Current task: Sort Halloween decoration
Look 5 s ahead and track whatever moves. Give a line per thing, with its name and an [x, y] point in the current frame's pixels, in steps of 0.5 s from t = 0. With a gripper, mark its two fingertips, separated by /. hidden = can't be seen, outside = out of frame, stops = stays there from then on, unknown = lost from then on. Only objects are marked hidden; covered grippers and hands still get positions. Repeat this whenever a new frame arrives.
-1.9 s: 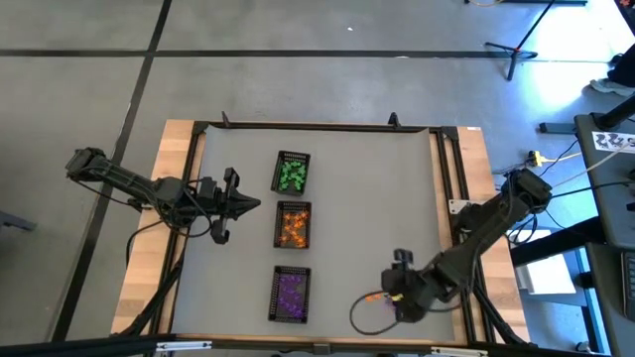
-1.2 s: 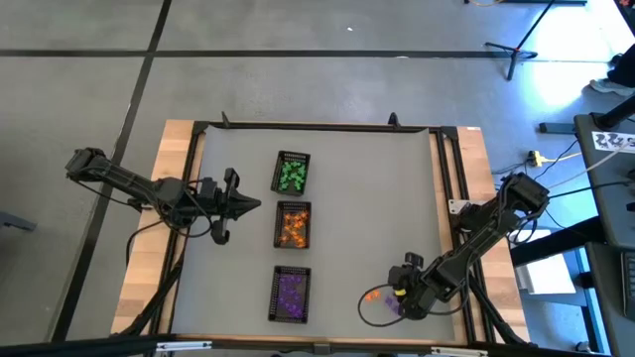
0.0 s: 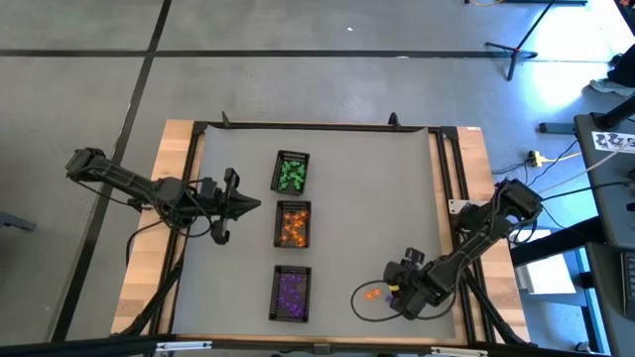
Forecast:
purple decoration: hidden hidden hidden hidden hidden hidden [330, 307] [329, 307] [327, 307] [319, 305] [310, 303]
robot's right gripper: [392, 285]/[396, 273] [395, 281]/[396, 277] [383, 273]/[383, 273] [342, 277]/[342, 277] [314, 286]/[314, 286] [302, 296]/[301, 289] [326, 292]/[325, 278] [335, 316]/[332, 304] [330, 306]/[328, 294] [330, 302]/[330, 301] [331, 295]/[331, 294]

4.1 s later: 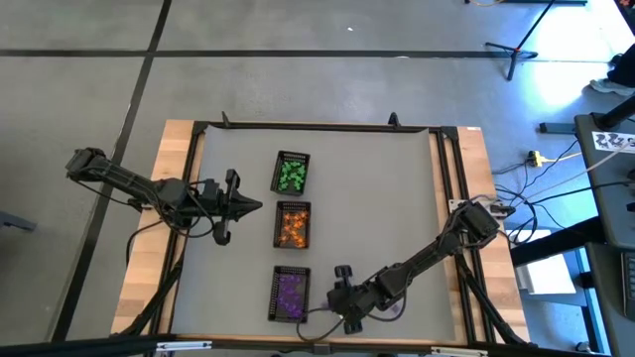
purple decoration: [326, 306] [317, 305] [308, 303] [299, 301] stops
robot's right gripper: [330, 305]/[328, 295] [330, 301]/[330, 301] [328, 294]/[328, 294] [304, 301]/[304, 301] [307, 303]/[305, 290] [351, 305]/[349, 294] [389, 305]/[389, 296] [396, 315]/[396, 306] [395, 311]/[396, 302] [396, 304]/[396, 303] [345, 294]/[345, 293]

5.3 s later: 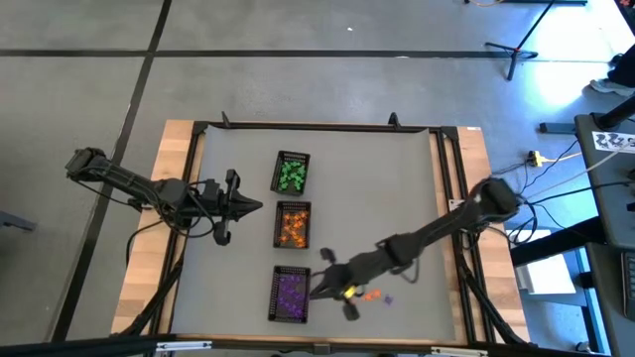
orange decoration: [376, 293] [376, 293] hidden hidden hidden hidden hidden [300, 231] [292, 258] [290, 262] [289, 265]
robot's right gripper: [312, 298]/[312, 297] [296, 305]/[293, 298] [327, 301]/[324, 285] [375, 306]/[374, 291] [378, 300]/[378, 288] [375, 285]/[375, 284] [328, 263]/[328, 262] [298, 239]/[298, 233] [330, 261]/[330, 245] [359, 301]/[356, 287] [368, 301]/[368, 288]

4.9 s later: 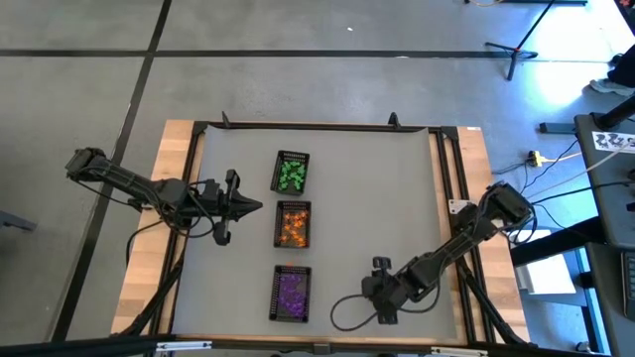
robot's right gripper: [369, 301]/[368, 288] [369, 294]/[369, 292] [344, 282]/[344, 281] [298, 237]/[298, 237] [301, 251]/[299, 237] [317, 273]/[313, 264] [309, 276]/[306, 268] [302, 271]/[299, 263] [300, 265]/[296, 258] [295, 264]/[290, 258] [293, 270]/[288, 263]

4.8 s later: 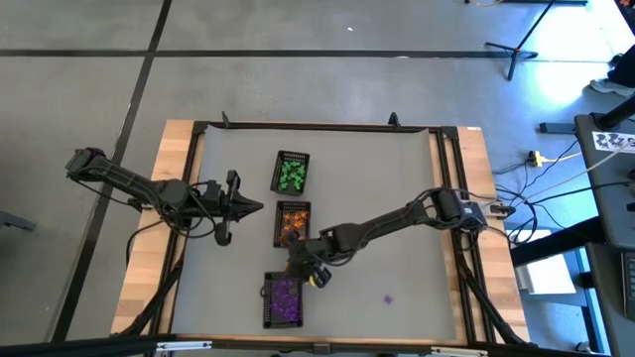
robot's right gripper: [294, 267]/[289, 261] [292, 271]/[287, 264] [294, 273]/[290, 266] [294, 267]/[293, 265] [298, 261]/[298, 261] [298, 259]/[298, 259] [309, 268]/[307, 263] [313, 268]/[311, 261] [313, 259]/[313, 259] [297, 227]/[297, 227] [304, 227]/[304, 216]

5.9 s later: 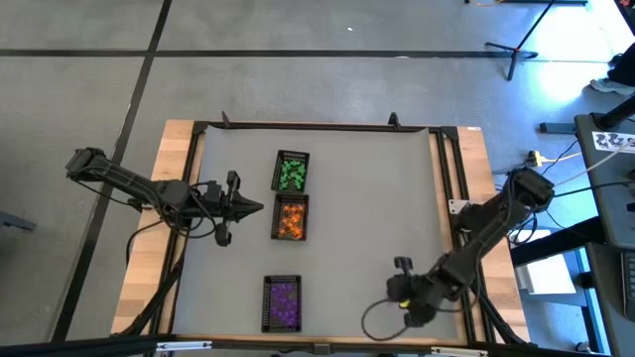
robot's right gripper: [387, 298]/[386, 291] [388, 304]/[387, 297] [385, 285]/[385, 285] [367, 286]/[367, 286] [389, 294]/[388, 282] [392, 289]/[391, 279] [382, 282]/[382, 281] [346, 285]/[346, 285] [378, 285]/[378, 275] [381, 278]/[381, 276] [378, 275]/[378, 275]

